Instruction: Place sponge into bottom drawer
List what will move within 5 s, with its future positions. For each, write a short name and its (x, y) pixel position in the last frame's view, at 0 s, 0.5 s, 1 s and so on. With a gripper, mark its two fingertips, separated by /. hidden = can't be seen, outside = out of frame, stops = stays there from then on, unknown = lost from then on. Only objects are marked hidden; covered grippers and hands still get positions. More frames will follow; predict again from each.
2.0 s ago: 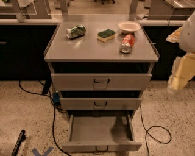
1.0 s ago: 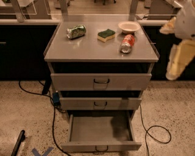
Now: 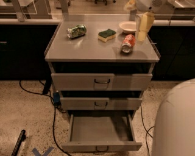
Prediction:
green and yellow sponge: (107, 35) (106, 35) (106, 35) (106, 35) (106, 35) (108, 39) (110, 40) (111, 44) stops
robot gripper: (140, 42)/(125, 8) (128, 38)/(116, 2) (128, 38)/(117, 2) (128, 39)/(120, 2) (126, 39)/(118, 2) (125, 39)/(118, 3) (125, 39)/(117, 3) (126, 39)/(118, 3) (123, 38)/(114, 3) (117, 39)/(107, 5) (110, 44)/(99, 12)

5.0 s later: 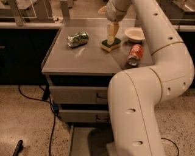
green and yellow sponge: (111, 44) (111, 44) (111, 44) (111, 44) (111, 44) (111, 45) (112, 46) (113, 48) (115, 49) (114, 44) (110, 44)
robot gripper: (110, 44)/(99, 12) (114, 48)/(104, 19) (115, 52)/(105, 25) (114, 56)/(104, 31) (115, 58)/(104, 35) (115, 58)/(105, 39) (115, 58)/(106, 42) (114, 57)/(107, 44) (114, 57)/(108, 46) (113, 52)/(107, 42) (109, 52)/(104, 41)

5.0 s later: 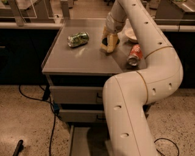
green and yellow sponge: (110, 44) (105, 50) (102, 53) (105, 48) (108, 45) (106, 43) (104, 41) (110, 39) (120, 40) (120, 62) (119, 85)
robot gripper: (109, 52)/(104, 41) (104, 58)/(98, 47) (101, 61)/(95, 50) (103, 55)/(98, 44) (106, 53)/(100, 41) (104, 51)/(98, 38) (101, 51)/(95, 37) (103, 50)/(99, 34) (107, 53)/(106, 34) (106, 72)/(107, 55) (107, 94)/(108, 79)

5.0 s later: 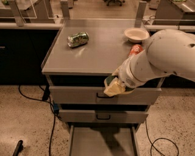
green and yellow sponge: (119, 85) (120, 87) (120, 102) (121, 117) (121, 124) (123, 128) (124, 132) (123, 136) (117, 140) (113, 142) (114, 142)
robot gripper: (107, 94)/(108, 79) (106, 96)/(109, 81) (107, 109)/(111, 96) (108, 123)/(112, 111) (108, 128)/(113, 118) (111, 131)/(115, 122) (113, 134)/(117, 126) (113, 137)/(117, 130) (108, 140)/(113, 134) (105, 143)/(110, 136) (106, 142)/(111, 136)

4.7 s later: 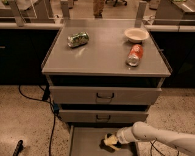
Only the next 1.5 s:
robot gripper: (105, 143)/(110, 136) (107, 142)/(112, 136) (109, 140)/(114, 133) (110, 139)/(115, 132)

